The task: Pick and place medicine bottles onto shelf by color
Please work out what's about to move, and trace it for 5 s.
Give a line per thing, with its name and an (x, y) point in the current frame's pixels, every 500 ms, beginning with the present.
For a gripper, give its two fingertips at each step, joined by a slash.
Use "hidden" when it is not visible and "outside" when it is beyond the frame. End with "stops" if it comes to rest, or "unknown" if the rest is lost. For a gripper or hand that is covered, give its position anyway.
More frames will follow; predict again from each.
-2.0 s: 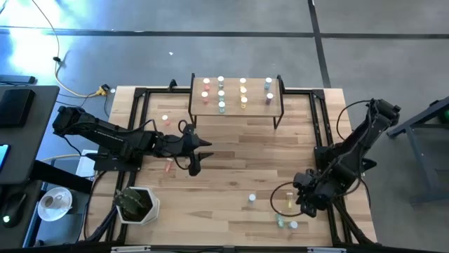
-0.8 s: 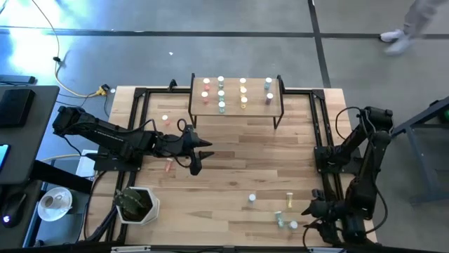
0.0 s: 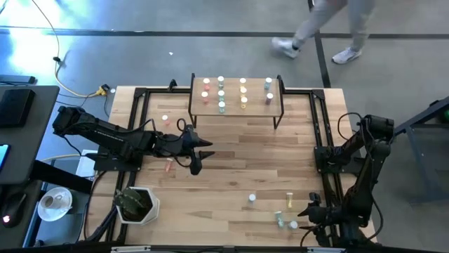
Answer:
blue bottle with white cap: (293, 226) (293, 226) (293, 226) (293, 226) (293, 226) (292, 225) (290, 223) (284, 201) (284, 146) (301, 103) (310, 83)
robot's left gripper: (213, 145)/(215, 152) (213, 145)/(215, 152) (213, 145)/(215, 152) (213, 145)/(215, 152) (213, 145)/(215, 152) (213, 145)/(215, 152) (213, 145)/(215, 152) (213, 144)/(215, 152) (213, 143)/(214, 152) (217, 136)/(218, 145) (217, 129)/(219, 137)
robot's right gripper: (300, 228)/(298, 217) (299, 231)/(297, 220) (295, 231)/(294, 220) (292, 231)/(291, 221) (291, 231)/(290, 221) (290, 230)/(290, 222) (289, 228)/(289, 222) (283, 207)/(283, 202) (279, 151)/(282, 146) (297, 104)/(301, 100) (309, 82)/(314, 79)

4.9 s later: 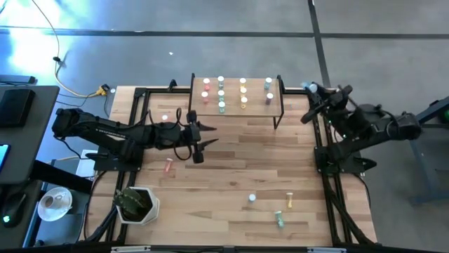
blue bottle with white cap: (309, 86) (316, 67) (304, 66) (293, 66) (281, 74) (280, 83) (284, 87) (275, 84) (273, 85) (271, 87) (270, 89)
robot's left gripper: (217, 130)/(219, 139) (216, 119)/(218, 128) (217, 124)/(219, 133) stops
robot's right gripper: (305, 87)/(310, 84) (311, 67)/(317, 64) (299, 66)/(304, 62) (286, 67)/(289, 64) (276, 77)/(278, 74) (277, 85)/(279, 82) (281, 87)/(283, 83) (272, 84)/(274, 81) (270, 86)/(271, 83) (267, 88)/(269, 85) (267, 89)/(269, 86)

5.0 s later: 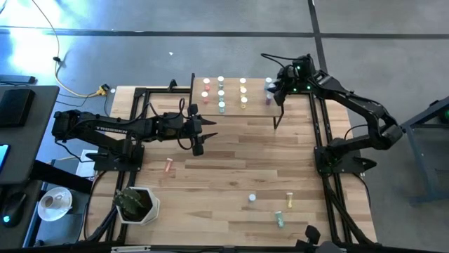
robot's right gripper: (267, 89)/(269, 86) (267, 92)/(269, 89) (267, 92)/(269, 89) (266, 93)/(267, 89) (266, 93)/(267, 90) (265, 92)/(267, 88) (265, 90)/(267, 86) (268, 85)/(271, 80) (265, 99)/(267, 93) (263, 109)/(267, 105) (257, 110)/(263, 107)

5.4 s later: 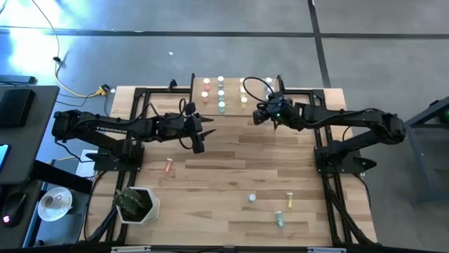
robot's left gripper: (214, 121)/(216, 129) (214, 121)/(216, 130) (214, 122)/(216, 130) (214, 122)/(216, 130) (214, 122)/(216, 130) (209, 120)/(211, 129) (195, 128)/(197, 136) (177, 147)/(180, 153) (168, 159)/(172, 164) (163, 161)/(168, 166) (160, 163)/(166, 168)

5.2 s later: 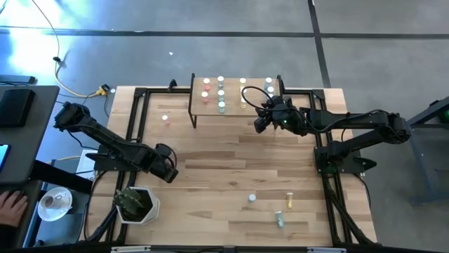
pink bottle with white cap: hidden hidden hidden hidden hidden (196, 162) (208, 152) (214, 145) (214, 141) (214, 140) (217, 138)
robot's left gripper: (162, 164)/(167, 168) (163, 165)/(169, 169) (162, 166)/(168, 170) (165, 167)/(167, 170) (176, 170)/(178, 173) (199, 165)/(200, 168) (214, 154)/(214, 157) (218, 145)/(218, 149) (218, 141)/(219, 146) (218, 139)/(219, 144) (220, 138)/(221, 143)
robot's right gripper: (255, 109)/(261, 105) (255, 109)/(261, 105) (255, 108)/(260, 104) (255, 109)/(260, 105) (248, 118)/(252, 113) (242, 130)/(244, 123) (242, 133)/(243, 125) (237, 143)/(236, 133) (225, 143)/(223, 132) (223, 143)/(221, 132) (220, 144)/(218, 133)

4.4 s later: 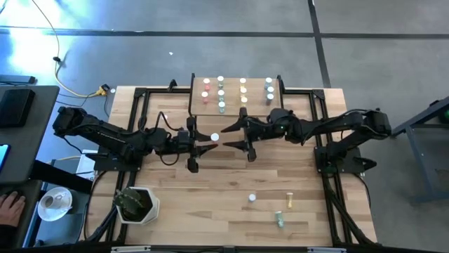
pink bottle with white cap: (214, 140) (216, 138) (220, 138) (222, 138) (223, 140) (224, 142) (225, 143) (224, 148) (221, 151) stops
robot's left gripper: (218, 140)/(218, 144) (220, 138)/(220, 142) (224, 138)/(224, 143) (224, 137)/(225, 142) (225, 137)/(225, 142) (223, 134)/(225, 144) (220, 138)/(222, 148) (217, 139)/(218, 149) (214, 141)/(215, 151) (221, 144)/(221, 153) (223, 145)/(222, 153)
robot's right gripper: (223, 144)/(221, 132) (220, 145)/(218, 134) (220, 144)/(218, 134) (219, 142)/(218, 136) (219, 141)/(218, 137) (219, 141)/(219, 137) (224, 147)/(224, 143) (225, 152)/(225, 148) (220, 156)/(220, 152) stops

